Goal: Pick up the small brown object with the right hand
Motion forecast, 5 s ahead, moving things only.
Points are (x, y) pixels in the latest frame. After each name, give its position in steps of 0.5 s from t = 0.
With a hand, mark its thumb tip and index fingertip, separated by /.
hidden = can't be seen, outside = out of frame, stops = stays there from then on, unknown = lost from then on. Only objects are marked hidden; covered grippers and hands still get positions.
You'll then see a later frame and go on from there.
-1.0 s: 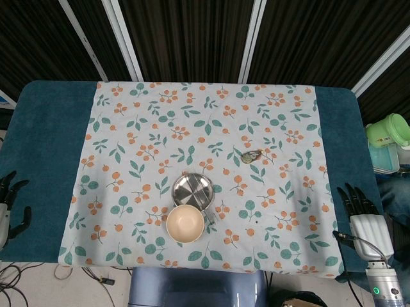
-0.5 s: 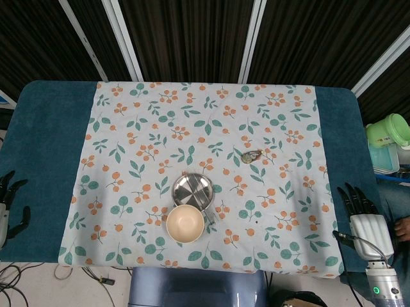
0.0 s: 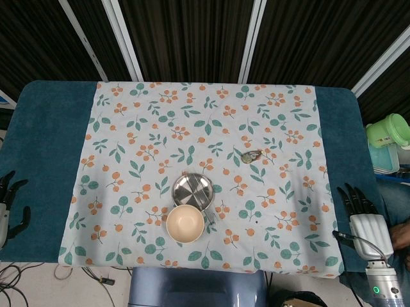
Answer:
small brown object: (251, 157) (251, 157) (251, 157) (251, 157) (251, 157) (251, 157) (248, 160) (244, 163) (247, 162) (260, 153) (271, 143)
right robot hand: (334, 233)/(338, 187) (307, 213)/(301, 169) (277, 188)/(268, 147) (260, 174)/(250, 139) (255, 168)/(249, 140) (253, 169)/(246, 146) (250, 170)/(246, 153) (246, 171)/(243, 158) (248, 170)/(246, 156) (260, 163)/(260, 145) (271, 155)/(271, 135)

